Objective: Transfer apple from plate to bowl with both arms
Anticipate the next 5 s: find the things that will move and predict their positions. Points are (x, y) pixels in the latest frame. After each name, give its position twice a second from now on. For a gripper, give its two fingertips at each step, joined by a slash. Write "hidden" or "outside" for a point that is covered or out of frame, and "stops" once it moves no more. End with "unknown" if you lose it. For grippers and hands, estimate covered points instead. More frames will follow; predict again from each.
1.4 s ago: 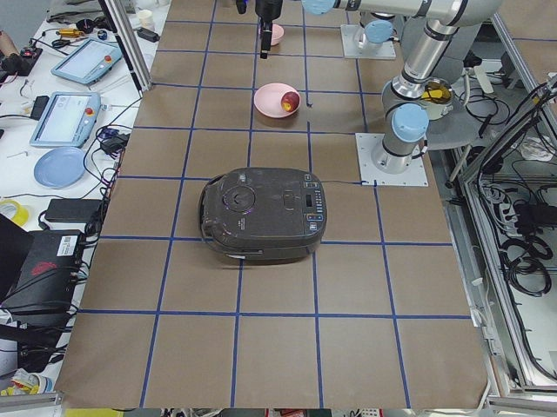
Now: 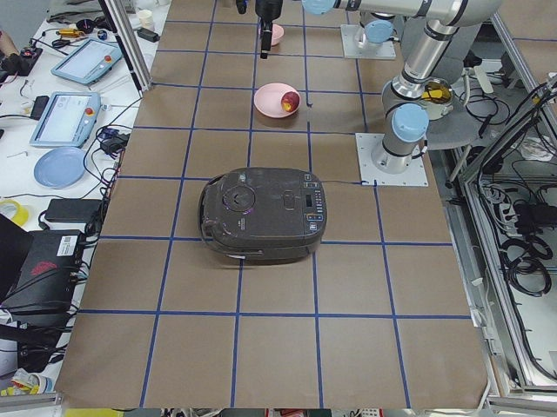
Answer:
red-yellow apple: (290, 102) (290, 102) (290, 102) (290, 102) (290, 102) (290, 102) (290, 102) (290, 102) (290, 102) (279, 92) (269, 80)
left gripper: outside outside outside outside outside outside outside (266, 20)/(266, 17) (270, 32)/(270, 29) stops
right gripper: (264, 58)/(266, 50) (264, 58)/(266, 50) (264, 58)/(266, 50) (265, 60)/(268, 52) (277, 65)/(277, 57) (290, 70)/(288, 63) (290, 89)/(291, 81) (288, 103)/(291, 95) (285, 106)/(291, 98) (274, 96)/(281, 89) (266, 85)/(270, 77)

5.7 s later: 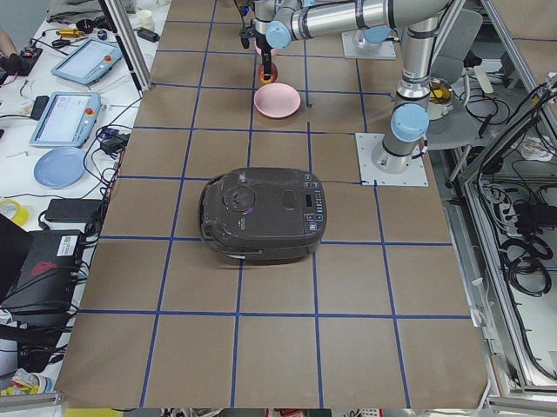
red-yellow apple: (268, 73) (270, 70) (272, 67) (274, 63) stops
small pink bowl: (268, 47) (273, 56) (276, 63) stops
left gripper: (268, 42)/(268, 40) (272, 51)/(272, 49) (275, 58)/(275, 56) outside outside outside outside outside outside outside outside
right gripper: (267, 79)/(268, 71) (270, 76)/(270, 68) (273, 72)/(272, 65) (276, 67)/(273, 60) (279, 62)/(275, 56) (281, 63)/(275, 56) (281, 61)/(276, 54) (278, 48)/(276, 41) (276, 35)/(276, 28) (272, 39)/(272, 32) (266, 50)/(268, 43)

